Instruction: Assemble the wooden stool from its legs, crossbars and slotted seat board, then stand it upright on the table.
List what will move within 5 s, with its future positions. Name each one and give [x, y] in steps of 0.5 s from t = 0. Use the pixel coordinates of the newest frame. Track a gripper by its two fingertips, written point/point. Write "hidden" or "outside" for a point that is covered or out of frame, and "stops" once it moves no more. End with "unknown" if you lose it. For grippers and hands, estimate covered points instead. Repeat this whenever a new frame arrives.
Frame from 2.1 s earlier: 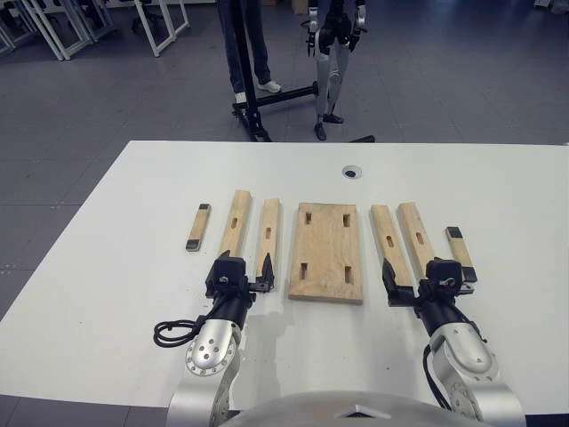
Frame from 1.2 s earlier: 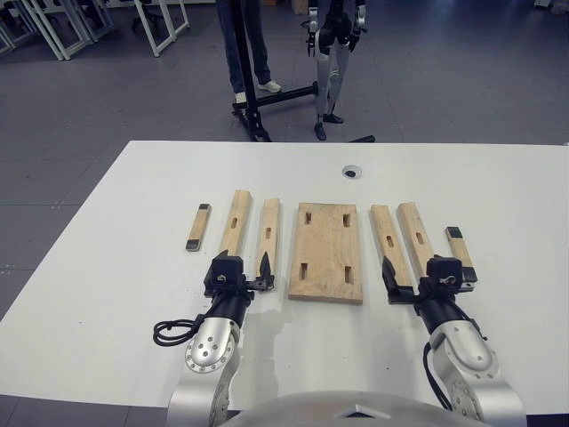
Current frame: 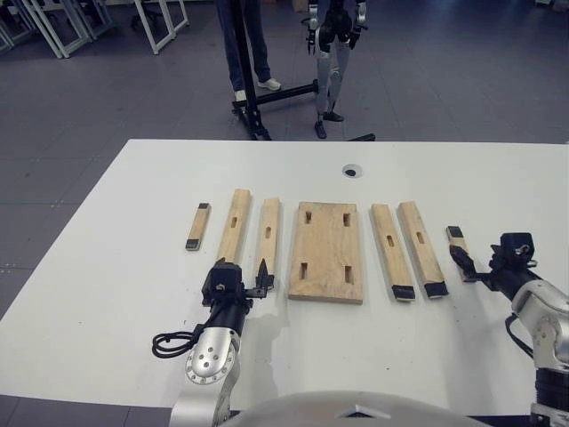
short wooden crossbar with black ends: [461, 254] [461, 254] [460, 253] [416, 212] [335, 137] [317, 151] [305, 169] [306, 174] [304, 171] [274, 159] [244, 147]
left gripper: [223, 258]/[263, 259] [223, 259]/[263, 259] [220, 256]/[260, 256] [238, 208]/[267, 215] [277, 121]/[285, 143] [295, 132]/[294, 154] [310, 147]/[301, 167] [310, 145]/[307, 156] [303, 143]/[302, 151] [265, 128]/[271, 135] [228, 113]/[240, 120]
right gripper: [450, 246]/[493, 246] [453, 262]/[489, 260] [456, 266]/[479, 265] [418, 231]/[435, 226] [345, 165]/[361, 153] [327, 177]/[342, 165] [315, 194]/[330, 182] [315, 198]/[331, 187] [318, 197]/[335, 185] [326, 197]/[356, 181] [333, 198]/[377, 177]

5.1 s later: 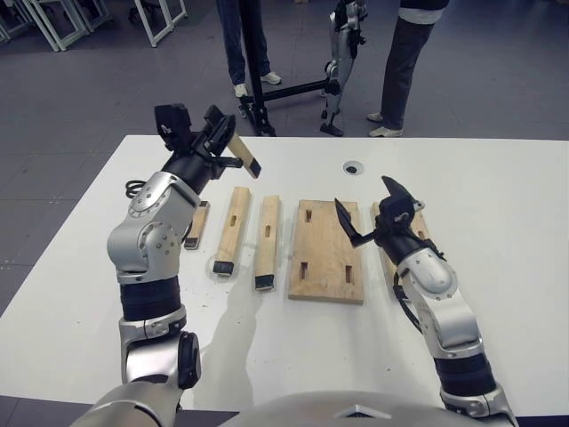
short wooden crossbar with black ends: [236, 144] [226, 180] [221, 203] [224, 213] [224, 221] [224, 218] stops
slotted wooden leg: [233, 232] [233, 232] [234, 233] [234, 238] [236, 245] stops
left gripper: [218, 109]/[232, 116] [210, 149]/[222, 155] [207, 177]/[218, 182] [210, 189]/[221, 194] [210, 198]/[221, 201] [211, 196]/[226, 200] [202, 183]/[228, 185] [185, 155]/[221, 152] [180, 140]/[220, 139] [155, 78]/[198, 79] [148, 97]/[196, 97]
right gripper: [335, 198]/[382, 176] [349, 214]/[397, 197] [358, 222]/[406, 209] [358, 219]/[407, 205] [357, 216]/[405, 202] [354, 216]/[403, 202] [354, 216]/[402, 202] [351, 219]/[399, 206] [347, 227]/[393, 215] [346, 233]/[390, 220] [348, 236]/[392, 225]

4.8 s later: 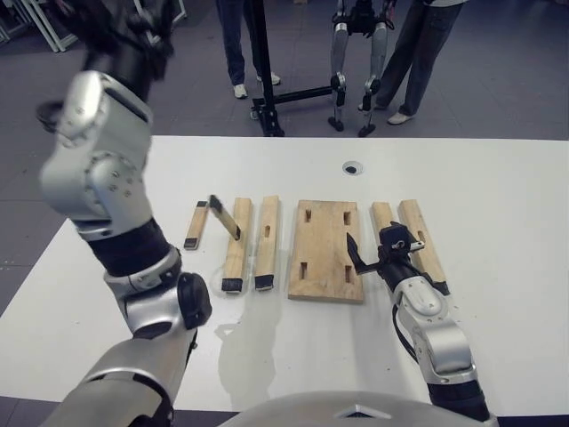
short wooden crossbar with black ends: [225, 218] [232, 218] [231, 219] [227, 218] [209, 216] [233, 29] [304, 28] [316, 54] [312, 69] [327, 86] [358, 77]
slotted wooden leg: [237, 246] [239, 246] [240, 247] [238, 247] [226, 244] [294, 53] [366, 73] [382, 93] [373, 109] [382, 125] [408, 114]
left gripper: [120, 0]/[167, 0] [191, 242]/[238, 243] [202, 258]/[245, 259] [214, 265]/[246, 267] [211, 263]/[233, 261] [262, 115]/[275, 115] [314, 136]/[326, 137] [317, 159]/[331, 161] [312, 172]/[325, 174] [278, 157]/[292, 157] [287, 217]/[306, 240]
right gripper: [348, 233]/[392, 222] [348, 241]/[392, 230] [352, 233]/[397, 222] [363, 215]/[410, 205] [374, 196]/[423, 186] [367, 68]/[357, 90] [348, 77]/[345, 119] [333, 117]/[326, 126] [328, 134]/[322, 141] [339, 146]/[333, 152] [363, 134]/[360, 141]

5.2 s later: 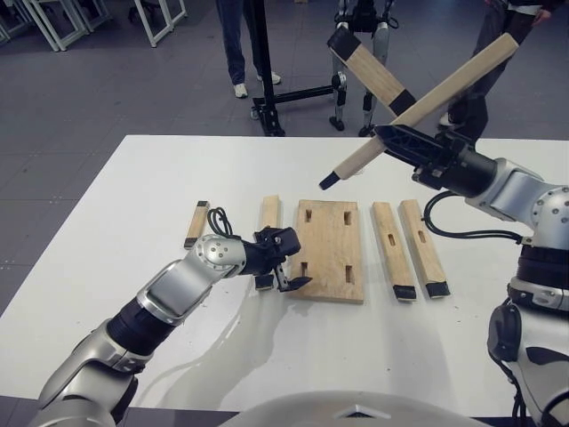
short wooden crossbar with black ends: [373, 73] [372, 73] [364, 124] [347, 186] [340, 195] [333, 203] [332, 205] [335, 205] [342, 203] stops
slotted wooden leg: [421, 109] [420, 110] [408, 151] [388, 200] [383, 207] [377, 213] [377, 212] [380, 208] [387, 203] stops
slotted wooden seat board: [326, 253] [318, 266] [303, 286] [299, 290] [300, 288] [300, 287] [306, 286] [314, 286] [324, 286] [331, 286] [332, 286]
left gripper: [292, 245]/[312, 278] [281, 251]/[294, 287] [265, 270]/[269, 301] [256, 277]/[260, 298] [257, 277]/[262, 297] [258, 277]/[264, 297] [264, 276]/[272, 300] [273, 275]/[283, 303] [285, 276]/[297, 305] [289, 276]/[304, 308] [290, 276]/[305, 308]
right gripper: [374, 129]/[373, 135] [373, 130]/[371, 136] [367, 173]/[368, 173] [356, 224]/[361, 218] [350, 233]/[356, 222] [345, 241]/[352, 227] [346, 241]/[352, 227] [348, 244]/[354, 228] [353, 252]/[362, 231] [387, 237]/[398, 212] [393, 63]/[395, 79]

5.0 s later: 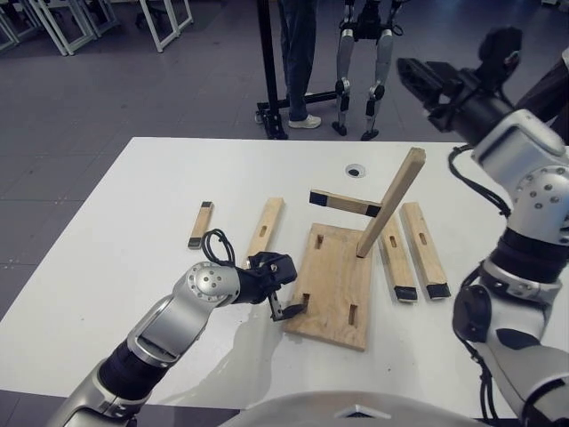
slotted wooden seat board: [332, 286] [333, 286] [338, 284] [341, 282] stops
slotted wooden leg: [425, 250] [424, 250] [425, 250] [423, 249] [422, 249] [430, 223] [475, 86] [405, 38] [289, 111] [273, 142] [269, 147]
left gripper: [290, 276]/[305, 308] [291, 275]/[306, 307] [296, 276]/[313, 308] [295, 278]/[314, 310] [291, 267]/[314, 301] [285, 236]/[312, 270] [283, 195]/[305, 221] [300, 154]/[306, 172] [319, 137]/[314, 148] [315, 141]/[315, 148] [305, 146]/[311, 150]
right gripper: [398, 61]/[401, 77] [386, 88]/[385, 103] outside outside [411, 274]/[441, 269] [422, 249]/[447, 246] [465, 127]/[483, 127] [417, 99]/[434, 97] [331, 181]/[349, 170] [320, 212]/[338, 196] [323, 214]/[335, 198]

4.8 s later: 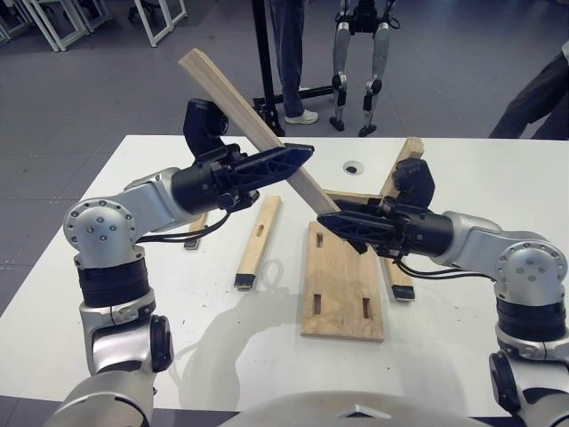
short wooden crossbar with black ends: [344, 200] [344, 200] [344, 200] [352, 213] [356, 221] [355, 223] [353, 223] [350, 225] [344, 224] stops
slotted wooden leg: [390, 194] [390, 194] [390, 194] [391, 195] [390, 196] [386, 196] [384, 196] [382, 196] [376, 196] stops
slotted wooden seat board: [342, 281] [342, 281] [342, 281] [369, 290] [386, 295] [388, 294] [387, 294] [385, 295] [377, 295] stops
slotted wooden leg: [392, 252] [392, 252] [392, 252] [400, 249] [405, 247] stops
slotted wooden leg: [269, 146] [269, 148] [231, 125] [232, 140] [247, 167] [279, 209] [292, 229] [295, 232] [285, 225] [276, 215] [288, 224]
left gripper: [309, 146]/[314, 150] [300, 146]/[306, 149] [262, 122]/[271, 125] [267, 139]/[274, 145] [278, 165]/[287, 173] [298, 204]/[312, 213] [308, 221]/[320, 229] [311, 224]/[323, 232] [301, 216]/[314, 225] [296, 207]/[309, 218] [309, 218]/[322, 231]
right gripper: [317, 218]/[336, 201] [333, 207]/[333, 194] [356, 296]/[383, 266] [402, 301]/[420, 264] [429, 301]/[442, 261] [427, 294]/[440, 256] [425, 293]/[437, 255] [420, 290]/[432, 253] [414, 291]/[430, 255] stops

